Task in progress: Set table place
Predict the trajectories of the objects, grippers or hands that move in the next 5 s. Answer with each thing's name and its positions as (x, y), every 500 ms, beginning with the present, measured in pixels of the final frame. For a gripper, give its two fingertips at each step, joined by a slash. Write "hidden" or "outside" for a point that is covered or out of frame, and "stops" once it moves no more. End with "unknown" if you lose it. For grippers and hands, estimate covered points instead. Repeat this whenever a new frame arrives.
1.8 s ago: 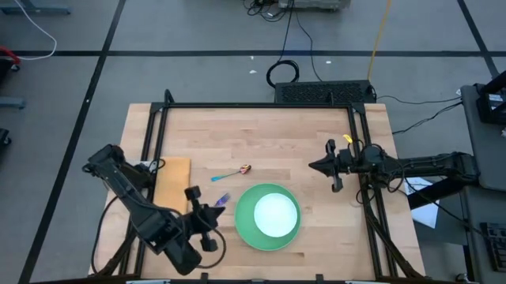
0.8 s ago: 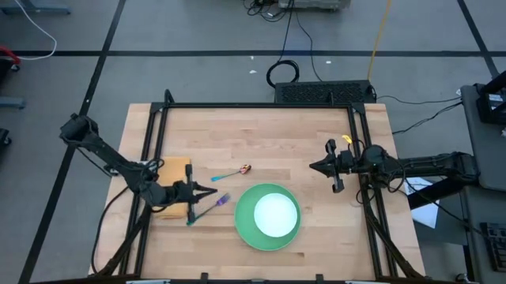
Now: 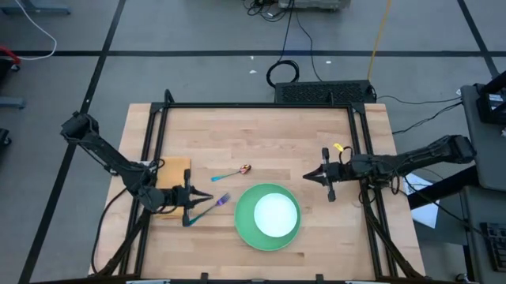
robot's left gripper: (214, 196)/(214, 198) (213, 199)/(213, 201) (210, 182)/(210, 184) (201, 175)/(201, 176) (197, 167)/(197, 168) (189, 157)/(190, 159) (197, 172)/(197, 173) (202, 197)/(202, 197) (196, 211)/(196, 211) (205, 204)/(207, 208) (206, 200)/(210, 207)
robot's right gripper: (303, 176)/(303, 176) (295, 170)/(295, 170) (265, 179)/(265, 179) (239, 199)/(237, 193) (220, 205)/(217, 199) (217, 214)/(212, 209) (217, 205)/(215, 201) (242, 194)/(242, 194) (273, 191)/(273, 191) (286, 194)/(286, 194) (286, 194)/(286, 194)

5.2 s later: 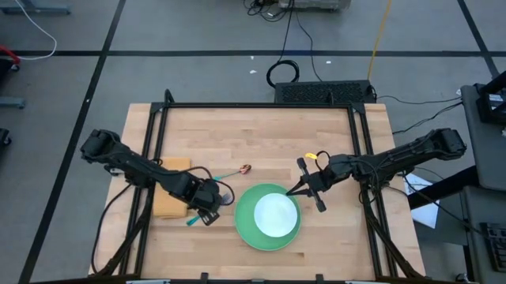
iridescent fork: (209, 210) (209, 210) (209, 210) (210, 211) (210, 211) (216, 212) (223, 214) (223, 215) (222, 217) (220, 218) (217, 217)
robot's left gripper: (206, 203)/(209, 209) (207, 206)/(211, 214) (207, 206)/(210, 213) (206, 207)/(209, 214) (208, 214)/(208, 215) (208, 219)/(209, 220) (225, 216)/(225, 216) (222, 223)/(222, 223) (224, 219)/(224, 219) (217, 220)/(217, 220) (216, 220)/(216, 220)
robot's right gripper: (286, 194)/(286, 194) (286, 194)/(286, 194) (286, 194)/(286, 194) (286, 194)/(286, 194) (286, 194)/(286, 194) (286, 194)/(286, 194) (291, 191)/(291, 191) (312, 185)/(312, 185) (318, 183)/(318, 183) stops

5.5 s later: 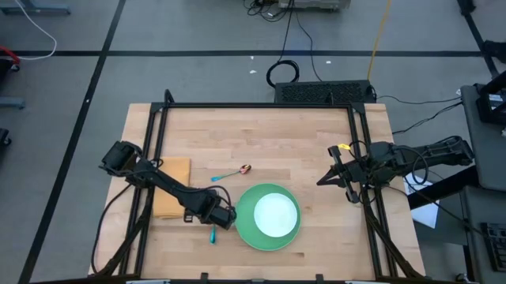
robot's left gripper: (215, 219)/(215, 219) (217, 216)/(217, 216) (218, 216)/(218, 216) (218, 216)/(219, 216) (220, 217)/(221, 217) (220, 218)/(222, 218) (220, 217)/(223, 218) (222, 213)/(226, 213) (232, 195)/(232, 195) (223, 199)/(223, 199) (211, 218)/(211, 218)

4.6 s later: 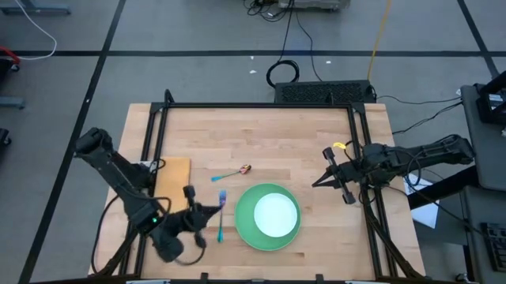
robot's left gripper: (222, 206)/(222, 206) (207, 212)/(207, 212) (203, 176)/(203, 176) (191, 165)/(191, 165) (190, 170)/(190, 170) stops
robot's right gripper: (313, 185)/(313, 185) (311, 185)/(311, 185) (304, 182)/(304, 182) (306, 175)/(306, 175) (309, 177)/(309, 177) stops

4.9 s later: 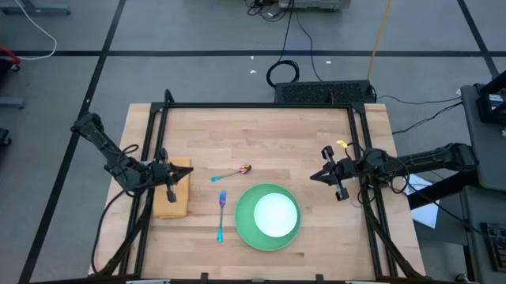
robot's right gripper: (311, 176)/(311, 176) (299, 173)/(299, 173) (295, 162)/(295, 162) (305, 162)/(305, 162) (296, 166)/(296, 166) (283, 184)/(282, 173) (284, 194)/(284, 183) (283, 201)/(283, 190) (285, 202)/(286, 191) (281, 202)/(282, 193) (280, 202)/(280, 196)

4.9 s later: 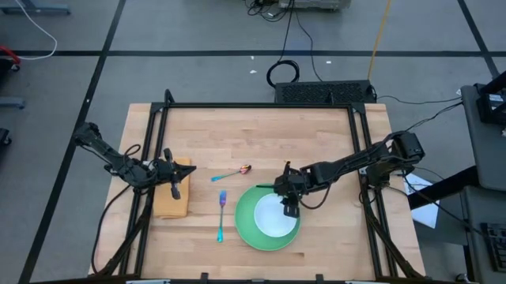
robot's right gripper: (280, 202)/(280, 195) (278, 197)/(278, 197) (271, 195)/(271, 195) (267, 194)/(267, 194) (265, 195)/(266, 195) (268, 195)/(268, 195) (268, 195)/(268, 195) (266, 199)/(266, 197) (265, 199)/(265, 195) (261, 193)/(261, 188) (258, 187)/(258, 187)

